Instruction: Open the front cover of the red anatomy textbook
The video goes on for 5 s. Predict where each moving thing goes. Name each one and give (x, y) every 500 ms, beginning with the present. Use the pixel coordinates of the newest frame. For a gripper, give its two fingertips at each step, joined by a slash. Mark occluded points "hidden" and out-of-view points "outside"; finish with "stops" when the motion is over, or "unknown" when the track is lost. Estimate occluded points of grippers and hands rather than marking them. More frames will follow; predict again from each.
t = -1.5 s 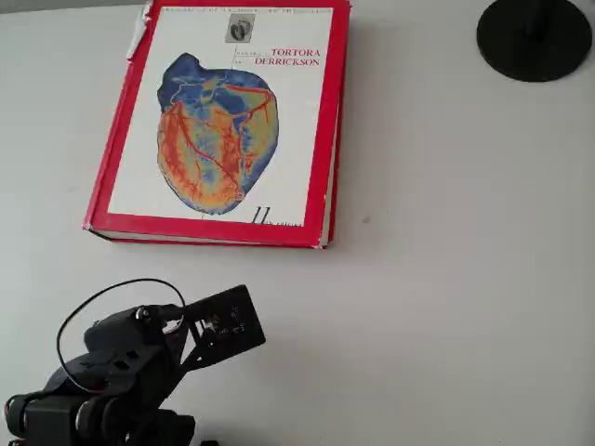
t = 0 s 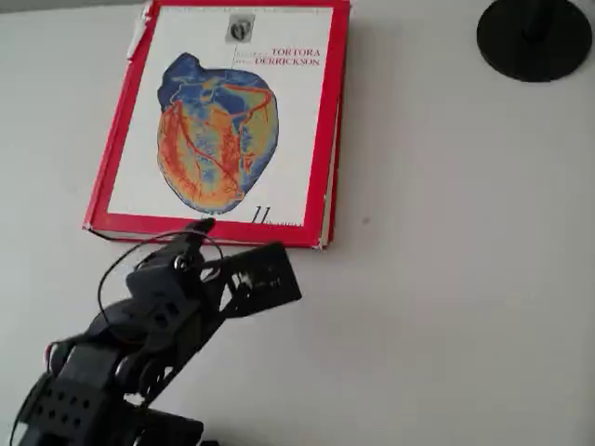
red anatomy textbook front cover: (225, 119) (225, 119) (225, 119) (225, 119) (225, 118) (224, 115) (216, 104) (181, 86) (125, 73) (68, 75) (45, 83)
black robot gripper: (212, 220)/(220, 265) (231, 202)/(241, 248) (246, 201)/(254, 244) (260, 208)/(266, 245) (270, 202)/(280, 237) (269, 195)/(280, 231) (256, 178)/(271, 222) (183, 145)/(208, 197) (69, 107)/(110, 167) (0, 78)/(33, 129) (0, 60)/(0, 98)

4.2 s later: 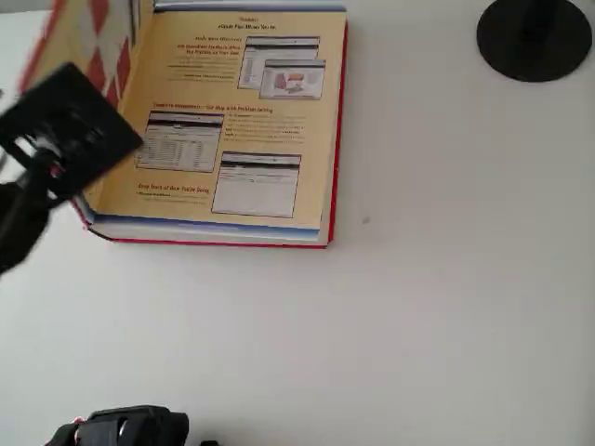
red anatomy textbook front cover: (85, 72) (57, 77) (43, 91) (42, 105) stops
black robot gripper: (0, 92)/(59, 152) (0, 69)/(17, 113) outside outside (61, 147)/(107, 203) (155, 254)/(169, 287) (193, 307)/(196, 323) (202, 314)/(205, 328) stops

